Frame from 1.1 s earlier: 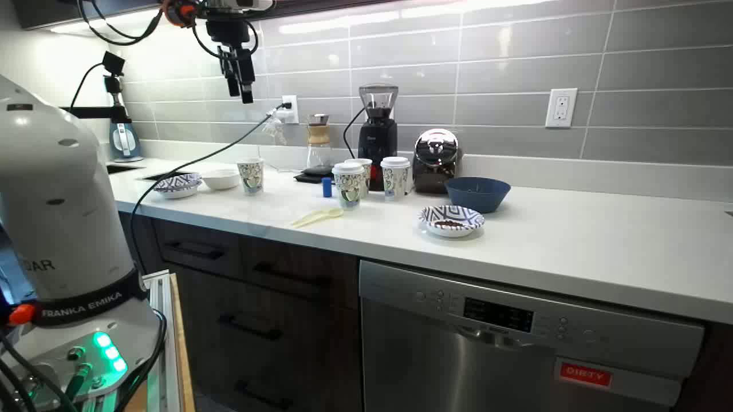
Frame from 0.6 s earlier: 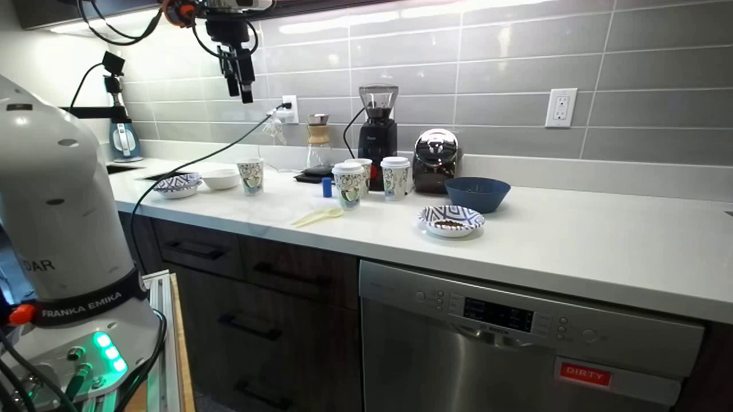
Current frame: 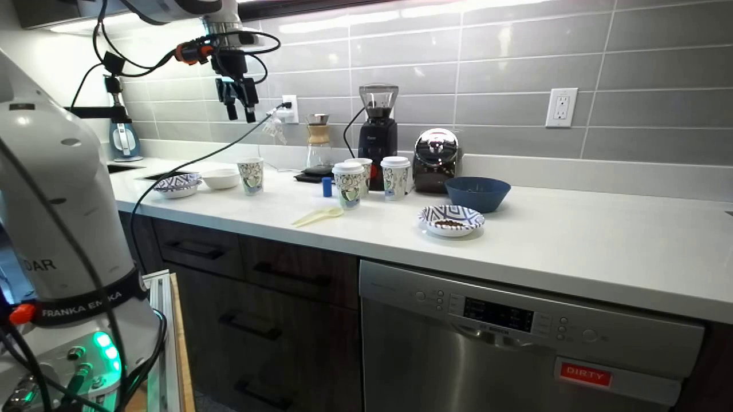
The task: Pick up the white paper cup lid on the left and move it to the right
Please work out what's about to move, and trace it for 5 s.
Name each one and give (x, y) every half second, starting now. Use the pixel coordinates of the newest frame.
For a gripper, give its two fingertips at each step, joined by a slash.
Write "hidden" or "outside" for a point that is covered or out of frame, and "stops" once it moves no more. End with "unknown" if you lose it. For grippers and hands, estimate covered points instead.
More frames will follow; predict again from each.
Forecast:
gripper: (252, 122)/(236, 120) (267, 126)/(245, 127) (270, 129)/(244, 132) (258, 135)/(233, 138) (268, 144)/(245, 145) (267, 143)/(244, 143) (272, 148)/(250, 148) (275, 165)/(253, 164) (273, 174)/(251, 172) (269, 179)/(253, 176) (267, 177)/(262, 176)

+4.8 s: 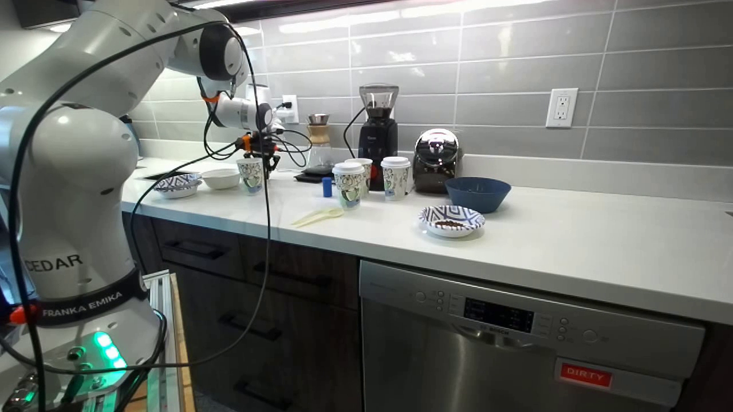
white cup lid: (262, 179) (263, 174) (269, 169) (278, 164) (282, 166) (283, 174) (281, 184) (284, 190) (285, 195) stops
gripper: (268, 178)/(259, 177) (266, 174)/(266, 174) (274, 167)/(273, 167) (285, 160)/(285, 160) (289, 161)/(289, 161) (290, 171)/(290, 171) (285, 183)/(285, 183) (289, 189)/(289, 189) (290, 193)/(287, 191) (280, 181)/(270, 177) (277, 159)/(260, 159)

